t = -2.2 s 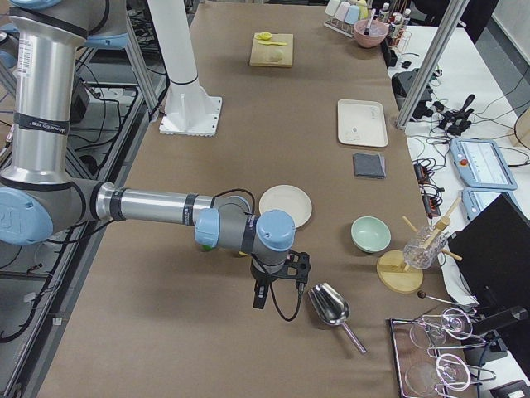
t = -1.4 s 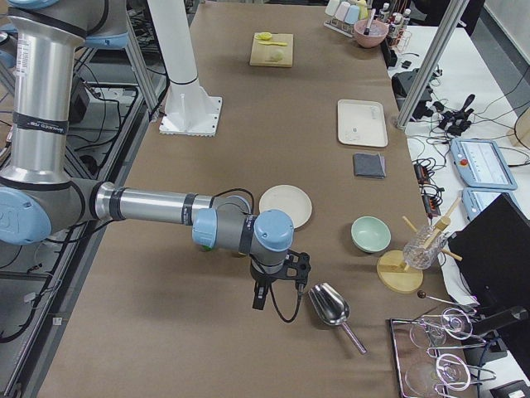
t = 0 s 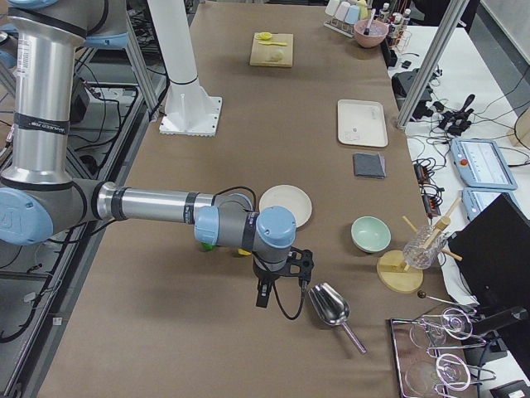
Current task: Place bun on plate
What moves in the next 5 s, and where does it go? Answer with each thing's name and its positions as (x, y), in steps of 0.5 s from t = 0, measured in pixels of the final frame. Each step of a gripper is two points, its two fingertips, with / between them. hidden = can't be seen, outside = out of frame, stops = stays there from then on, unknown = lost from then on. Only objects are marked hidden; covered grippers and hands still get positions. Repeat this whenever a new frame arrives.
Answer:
robot's right gripper: (267, 271)/(262, 300) (267, 270)/(262, 300) (268, 268)/(264, 297) (271, 264)/(267, 294) (276, 256)/(273, 286) (294, 231)/(295, 260) (303, 233)/(310, 258) (297, 215)/(303, 238) (293, 212)/(299, 234) (289, 214)/(294, 236) (290, 223)/(291, 232)

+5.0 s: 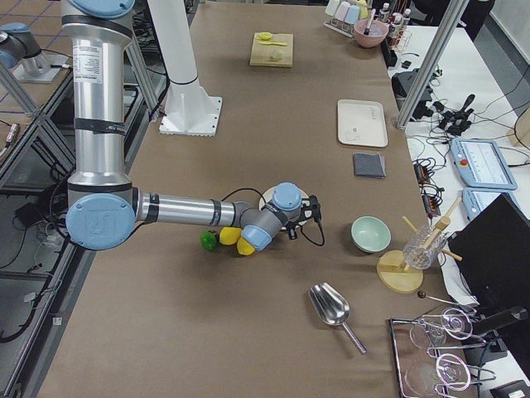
round cream plate: (284, 207) (287, 197) (290, 187) (290, 158) (290, 129) (289, 111) (286, 112) (283, 113) stops
robot's left gripper: outside outside outside outside outside outside outside outside outside/(303, 4) (295, 19)/(296, 25) (287, 39)/(286, 46)
robot's right gripper: (290, 224)/(291, 231) (290, 225)/(291, 226) (295, 210)/(296, 211) (306, 166)/(306, 167) (300, 136)/(300, 136) (288, 125)/(288, 126) (284, 125)/(284, 126) (284, 121)/(284, 130) (293, 113)/(293, 130) (304, 129)/(304, 147) (309, 138)/(309, 156)

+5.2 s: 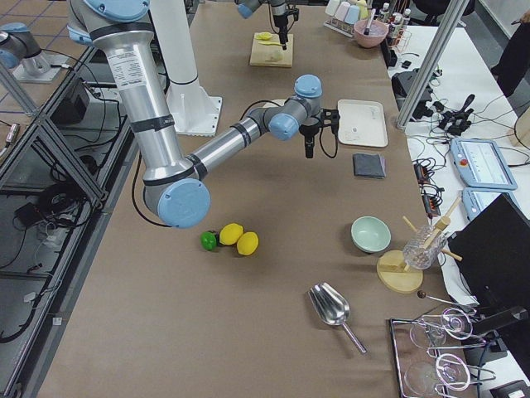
small pale bun: (275, 56) (275, 56) (275, 56) (275, 56) (275, 56) (283, 61) (292, 66) hidden hidden hidden hidden
robot's left gripper: (286, 42)/(284, 49) (284, 45)/(282, 53) (281, 47)/(279, 55) (280, 51)/(279, 55) (280, 53)/(280, 53) (287, 54)/(286, 55) (298, 61)/(298, 62) (288, 88)/(288, 90) (285, 110)/(285, 112) (284, 113)/(284, 116) (283, 110)/(283, 116)

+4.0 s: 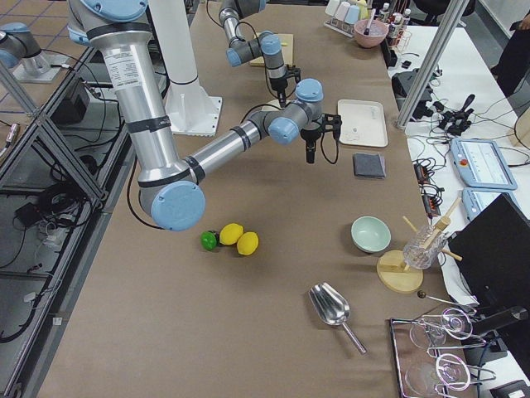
robot's left gripper: (285, 110)/(285, 112) (284, 113)/(284, 116) (283, 110)/(283, 116) (287, 95)/(287, 104) (304, 75)/(305, 84) (315, 54)/(316, 64) (318, 26)/(319, 35) outside/(308, 7) outside stops
robot's right gripper: (312, 144)/(311, 162) (313, 143)/(312, 162) (314, 143)/(313, 162) (315, 143)/(314, 163) (318, 161)/(318, 180) (322, 201)/(327, 223) (316, 231)/(323, 256) (307, 247)/(312, 275) (302, 250)/(306, 278) stops

